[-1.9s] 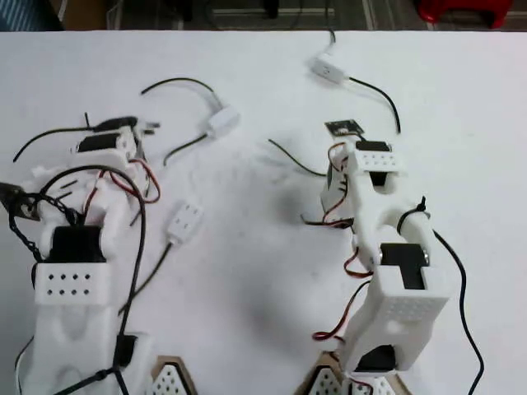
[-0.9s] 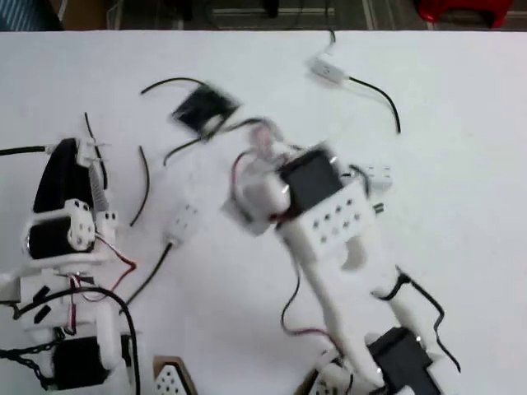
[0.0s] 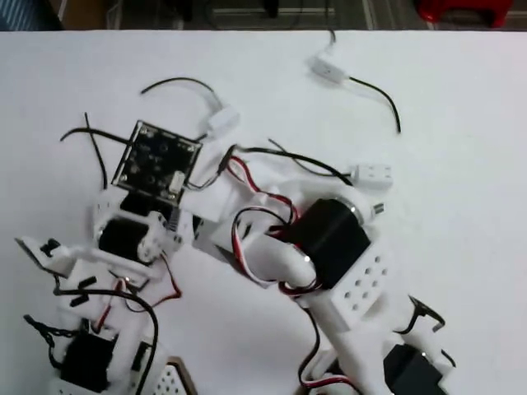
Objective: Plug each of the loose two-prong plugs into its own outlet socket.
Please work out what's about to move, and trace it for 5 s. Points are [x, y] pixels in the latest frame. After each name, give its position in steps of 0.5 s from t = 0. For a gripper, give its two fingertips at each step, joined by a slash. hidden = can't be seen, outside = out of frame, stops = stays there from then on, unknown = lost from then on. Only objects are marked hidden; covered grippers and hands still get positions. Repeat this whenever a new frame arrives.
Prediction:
white two-prong plug with black cord: hidden hidden [179, 164] [181, 163] hidden [185, 158] [177, 152] [167, 146] hidden hidden hidden
left gripper: [163, 160]/[178, 169] [184, 163]/[198, 170] [184, 165]/[197, 171] [188, 161]/[200, 169] [185, 162]/[197, 169] [185, 162]/[196, 168] [180, 159]/[189, 164] [168, 152]/[173, 159] [157, 147]/[155, 160] [143, 175]/[140, 186] [143, 180]/[138, 190]
right gripper: [171, 199]/[181, 188] [170, 170]/[180, 160] [167, 162]/[178, 152] [184, 184]/[195, 173] [174, 201]/[185, 190] [185, 159]/[198, 150] [245, 182]/[255, 173] [335, 217]/[345, 207] [336, 245]/[347, 235] [331, 263]/[343, 255] [328, 262]/[340, 257]

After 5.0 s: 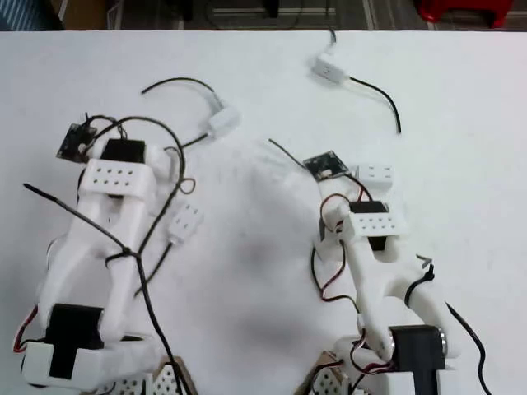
white outlet socket with black cord: [184, 222] [184, 222] [184, 222] [184, 222] [184, 222] [188, 231] [184, 233] [183, 232] [181, 232] [171, 235] [163, 233]
left gripper: [143, 180]/[138, 190] [159, 184]/[153, 193] [168, 193]/[161, 200] [178, 202]/[169, 207] [187, 211]/[177, 214] [186, 216]/[174, 216] [185, 217]/[170, 216] [198, 216]/[168, 215] [217, 214]/[166, 219] [199, 240]/[152, 224] [190, 250]/[146, 226]

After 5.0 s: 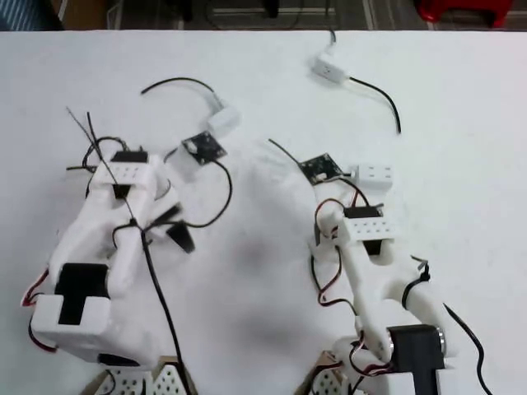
white two-prong plug with black cord: hidden hidden hidden [196, 76] [183, 77] [184, 82] stops
white outlet socket with black cord: [163, 233] [152, 221] [188, 122] [192, 100] stops
left gripper: [190, 250]/[146, 226] [164, 224]/[141, 214] [198, 128]/[175, 114] [198, 111]/[179, 97] [199, 126]/[177, 100] [120, 107]/[96, 96] [27, 132]/[7, 124] [77, 186]/[40, 181] [129, 230]/[84, 222] [118, 214]/[89, 214] [108, 207]/[86, 203]

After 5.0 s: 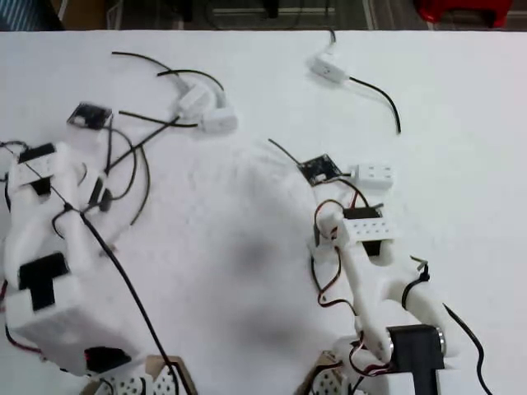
white two-prong plug with black cord: [184, 82] [184, 93] [184, 104] stops
white outlet socket with black cord: [194, 100] [201, 103] [207, 106] stops
white outlet socket with black cord: [217, 121] [227, 121] [237, 120] stops
white outlet socket with black cord: [97, 206] [157, 221] [216, 236] [227, 239] stops
white two-prong plug with black cord: [113, 240] [113, 240] [113, 240] [113, 240] [113, 240] [113, 240] [110, 239] [111, 239] [109, 236] [105, 233] [104, 232]
left gripper: [108, 207]/[86, 203] [175, 226]/[145, 219] [242, 246]/[204, 234] [210, 214]/[168, 207] [162, 217]/[124, 216] [137, 247]/[102, 243] [116, 255]/[98, 246] [124, 259]/[98, 244] [110, 256]/[93, 241] [100, 252]/[86, 238] [111, 250]/[88, 233]

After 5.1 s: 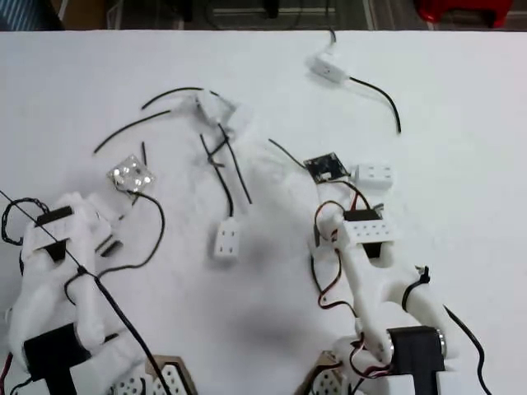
white two-prong plug with black cord: [104, 232] [95, 226] [83, 225] [80, 224] [85, 218] [111, 177] [114, 155] [95, 163] [71, 180] [70, 195] [80, 196]
left gripper: [114, 250]/[89, 232] [99, 234]/[83, 220] [87, 236]/[73, 220] [83, 232]/[71, 218] [87, 226]/[77, 214] [117, 182]/[103, 176] [123, 157]/[108, 157] [104, 163]/[89, 168] [80, 179]/[65, 185] [78, 192]/[62, 199] [87, 192]/[74, 199]
right gripper: [324, 259]/[337, 255] [324, 259]/[337, 255] [324, 259]/[337, 255] [324, 259]/[337, 255] [324, 259]/[337, 255] [324, 259]/[337, 255] [322, 256]/[335, 252] [319, 250]/[332, 247] [278, 245]/[290, 242] [222, 237]/[235, 234] [215, 234]/[232, 232]

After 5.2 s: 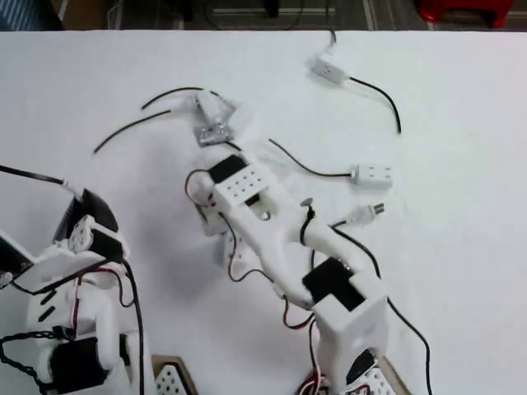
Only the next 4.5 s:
white two-prong plug with black cord: [184, 106] [184, 106] [181, 100] [175, 89] [173, 84] stops
white outlet socket with black cord: [208, 107] [208, 107] [203, 98] [195, 83] [193, 77] stops
white outlet socket with black cord: [239, 120] [239, 120] [238, 117] [238, 112] stops
white two-prong plug with black cord: [227, 104] [227, 104] [230, 100] [233, 94] stops
white outlet socket with black cord: [229, 245] [228, 244] [215, 212] [203, 179] [199, 171] [198, 171] [197, 171] hidden hidden hidden
white two-prong plug with black cord: [82, 195] [84, 196] [85, 197] [86, 198] [96, 181] [113, 153] [129, 125] [146, 114] [164, 115] [181, 115]
left gripper: [89, 191]/[77, 199] [91, 193]/[79, 200] [93, 194]/[80, 201] [94, 195]/[81, 202] [104, 179]/[91, 185] [121, 152]/[107, 155] [138, 124]/[122, 126] [155, 115]/[139, 115] [171, 116]/[156, 116] [188, 118]/[173, 117]
right gripper: [217, 235]/[236, 234] [215, 242]/[236, 241] [205, 213]/[225, 216] [195, 180]/[213, 187] [225, 157]/[242, 165] [279, 133]/[294, 142] [333, 110]/[346, 119] [352, 115]/[365, 124] [350, 139]/[361, 149] [347, 163]/[357, 174]

